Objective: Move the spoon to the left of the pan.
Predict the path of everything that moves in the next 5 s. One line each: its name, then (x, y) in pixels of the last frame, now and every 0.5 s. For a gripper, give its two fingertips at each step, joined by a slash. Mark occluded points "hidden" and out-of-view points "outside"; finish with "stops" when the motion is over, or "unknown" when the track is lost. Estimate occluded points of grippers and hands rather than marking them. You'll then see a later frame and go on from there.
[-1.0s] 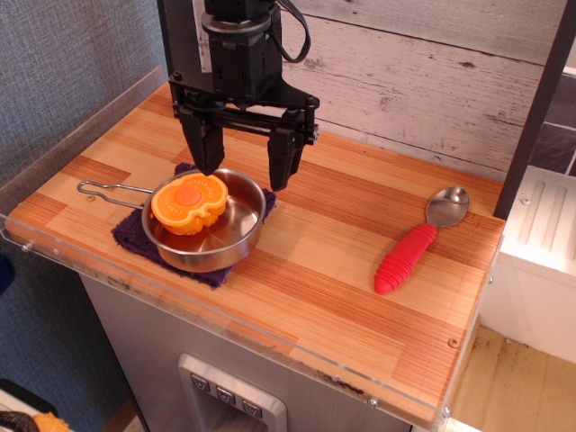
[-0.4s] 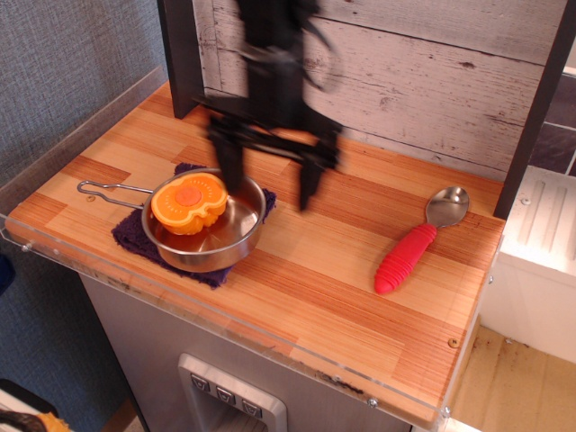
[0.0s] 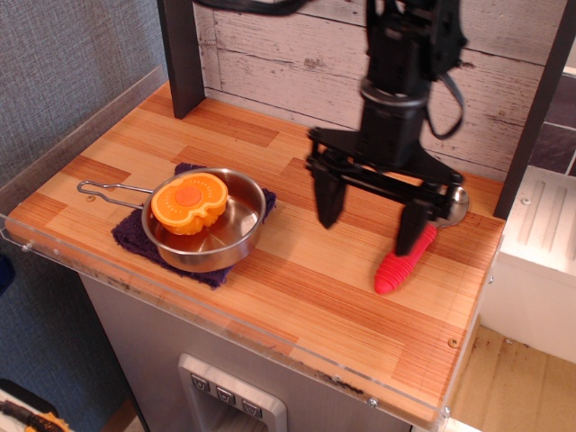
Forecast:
red-handled metal spoon: (421, 239) (421, 239) (421, 239) (377, 195) (285, 146) (150, 103) (130, 116) (110, 129) (108, 158) (110, 167) (111, 168)
black robot gripper: (327, 227)/(402, 255) (364, 248)/(432, 272) (388, 252)/(438, 275) (349, 205)/(390, 221) (259, 155)/(294, 166) (122, 114)/(157, 124) (104, 126)/(135, 135) (86, 138)/(113, 146) (86, 167)/(111, 175) (88, 176)/(114, 185) (70, 161)/(113, 172)

